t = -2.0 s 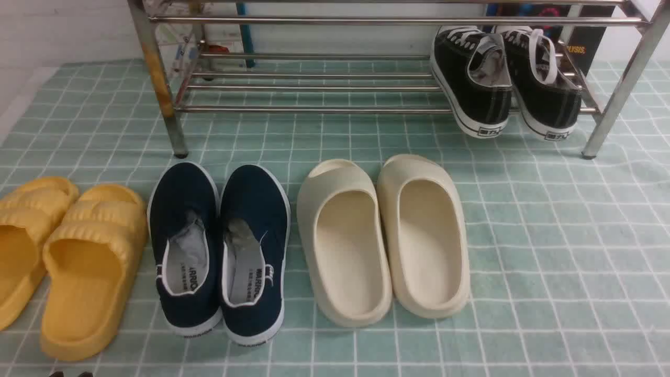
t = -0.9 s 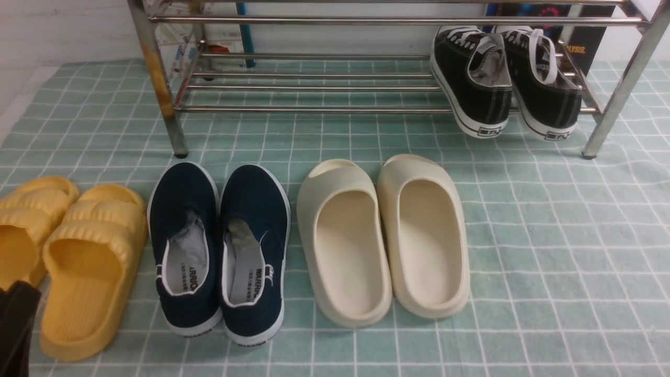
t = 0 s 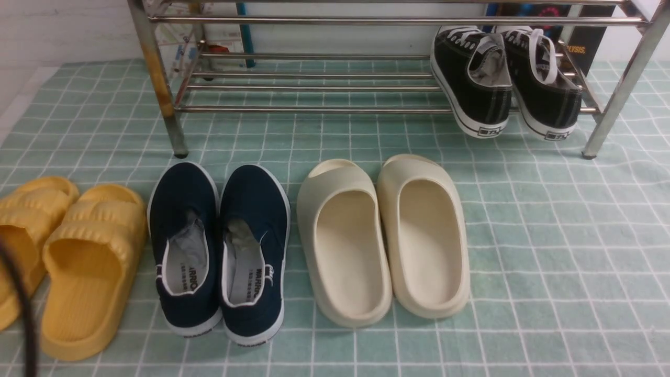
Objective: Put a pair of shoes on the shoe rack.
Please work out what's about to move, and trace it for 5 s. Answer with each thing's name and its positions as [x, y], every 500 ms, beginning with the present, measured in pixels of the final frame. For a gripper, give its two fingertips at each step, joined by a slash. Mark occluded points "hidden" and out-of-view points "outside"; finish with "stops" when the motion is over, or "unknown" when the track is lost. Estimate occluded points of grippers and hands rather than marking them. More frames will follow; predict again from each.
navy slip-on shoe: [185, 248] [185, 248] [185, 248] [187, 248] [176, 210] [217, 133] [246, 92] [249, 83] [246, 74] [247, 79] [247, 82]
robot's left gripper: outside [161, 228]/[162, 228] [156, 251]/[163, 249] [167, 276]/[189, 270] [143, 212]/[146, 211] [195, 120]/[198, 120] [233, 83]/[235, 82] [232, 78]/[234, 77] [232, 71]/[235, 71] [225, 64]/[247, 61] [198, 60]/[229, 60]

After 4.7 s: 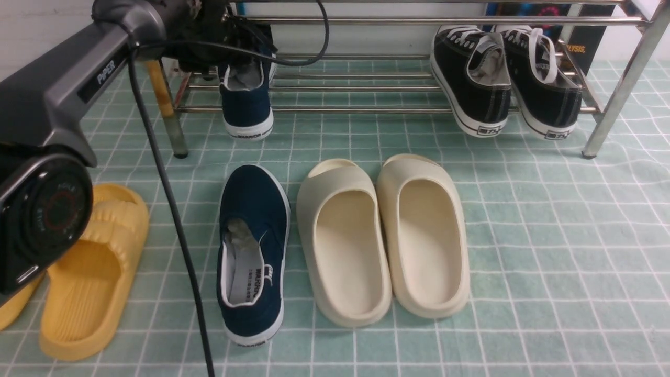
navy slip-on shoe: [253, 253] [253, 253] [253, 253] [255, 226] [257, 198] [280, 159] [316, 107] [317, 78] [312, 77] stops
robot's left gripper: [218, 62]/[247, 58] [221, 80]/[244, 79] [222, 248]/[226, 247] [218, 276]/[250, 271] [217, 273]/[219, 273] [263, 154]/[265, 154] [313, 101]/[315, 100] [314, 84]/[315, 83] [306, 75]/[307, 75] [301, 77]/[309, 74] [292, 64]/[318, 56]

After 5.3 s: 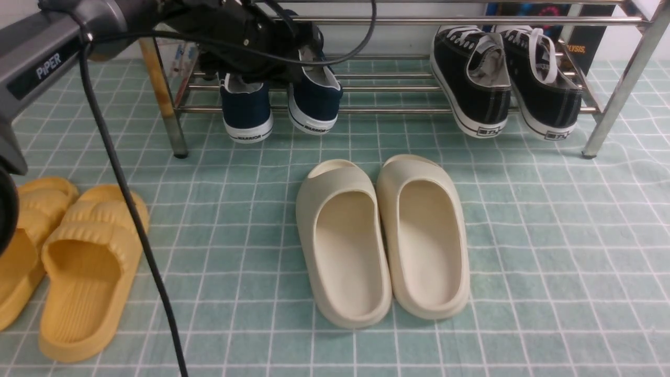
navy slip-on shoe: [247, 82] [247, 82] [247, 82] [247, 82] [247, 82] [226, 79] stops
robot's left gripper: [304, 80]/[311, 78] [363, 84]/[363, 84] [342, 121]/[342, 121] [310, 97]/[310, 97] [282, 122]/[282, 122] [234, 85]/[234, 85] [302, 94]/[304, 93] [320, 71]/[352, 64] [315, 93]/[321, 92] [313, 68]/[315, 67] [286, 77]/[288, 76]

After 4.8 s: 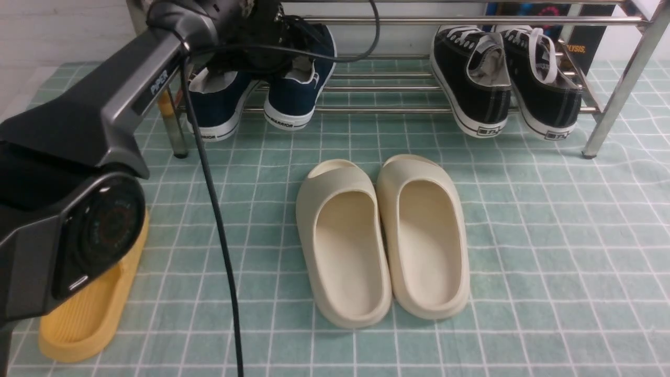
robot's left gripper: [287, 72]/[289, 72] [286, 80]/[288, 79] [276, 83]/[291, 77] [253, 55]/[277, 49] [178, 52]/[178, 52] [186, 123]/[186, 123] [228, 129]/[228, 129] [196, 80]/[196, 80] outside [19, 238]/[19, 238] [39, 290]/[39, 290]

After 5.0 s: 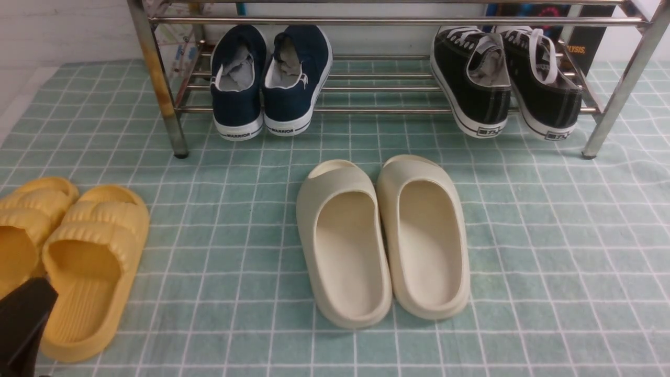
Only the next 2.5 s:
robot's left gripper: [39, 290]/[39, 290] outside outside outside stops

